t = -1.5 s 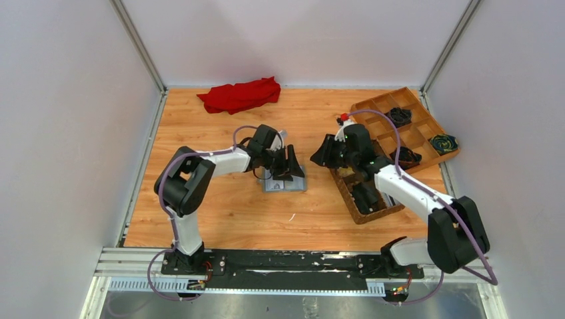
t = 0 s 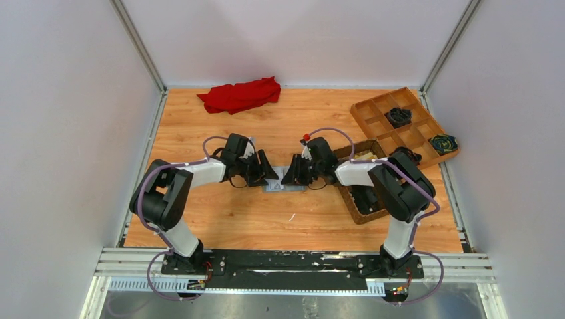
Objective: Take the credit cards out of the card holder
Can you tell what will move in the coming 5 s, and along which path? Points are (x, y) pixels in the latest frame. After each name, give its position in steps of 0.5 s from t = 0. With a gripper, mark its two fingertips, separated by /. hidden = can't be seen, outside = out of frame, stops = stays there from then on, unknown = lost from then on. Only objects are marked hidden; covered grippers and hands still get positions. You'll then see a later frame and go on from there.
robot's left gripper: (268, 183)/(278, 177) (269, 183)/(278, 178) (268, 183)/(278, 177) (268, 184)/(278, 178) (269, 184)/(278, 178) (277, 174)/(286, 168) (279, 179)/(288, 174) stops
robot's right gripper: (281, 183)/(285, 183) (279, 180)/(281, 181) (279, 179)/(279, 179) (288, 182)/(288, 182) (293, 183)/(293, 183) (291, 183)/(291, 183) (291, 183)/(291, 183) (291, 183)/(291, 183) (292, 183)/(292, 183) (298, 185)/(298, 185) (305, 187)/(305, 187)

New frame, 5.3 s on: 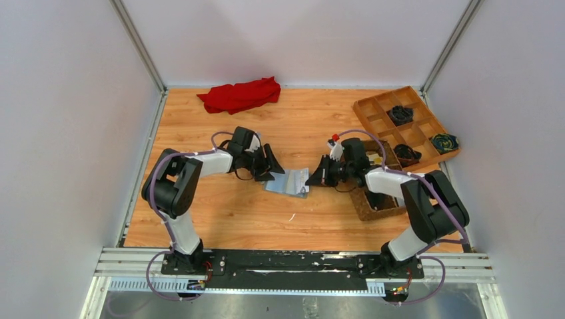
blue-grey card holder: (286, 183) (279, 181) (269, 180) stops
white credit card: (301, 181) (294, 175) (350, 151) (373, 160) (385, 175) (383, 174) (376, 166) (379, 162) (381, 165) (380, 170) (378, 175)
brown wicker basket: (377, 180) (372, 182) (372, 182) (372, 182) (372, 182) (370, 180) (363, 176) (361, 175) stops
robot's left gripper: (274, 178)/(284, 172) (265, 176)/(276, 170) (254, 176)/(265, 170) stops
robot's right gripper: (306, 183)/(306, 183) (299, 178)/(299, 178) (347, 149)/(347, 149) (395, 165)/(395, 165) (386, 179)/(386, 179) (383, 179)/(383, 179) (371, 170)/(371, 170) (380, 172)/(380, 172) (381, 180)/(381, 180) (376, 186)/(398, 176) (380, 174)/(404, 164)

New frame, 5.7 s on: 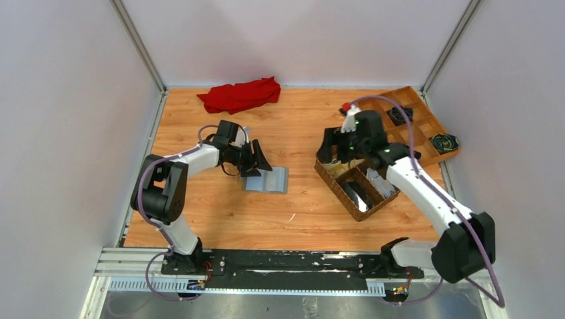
robot's left gripper: (262, 174)/(272, 169) (263, 175)/(272, 169) (257, 176)/(267, 169) (257, 176)/(267, 169) (256, 176)/(265, 170) (254, 167)/(263, 161) (243, 168)/(253, 161) (240, 173)/(250, 166) (242, 179)/(251, 171) stops
robot's right gripper: (316, 154)/(334, 150) (281, 173)/(286, 174) (274, 179)/(280, 180) (269, 177)/(275, 178) (267, 177)/(272, 178) (266, 177)/(273, 178) (260, 176)/(266, 177) (265, 182)/(272, 182) (265, 181)/(272, 182) (263, 177)/(270, 178) (267, 173)/(275, 175)

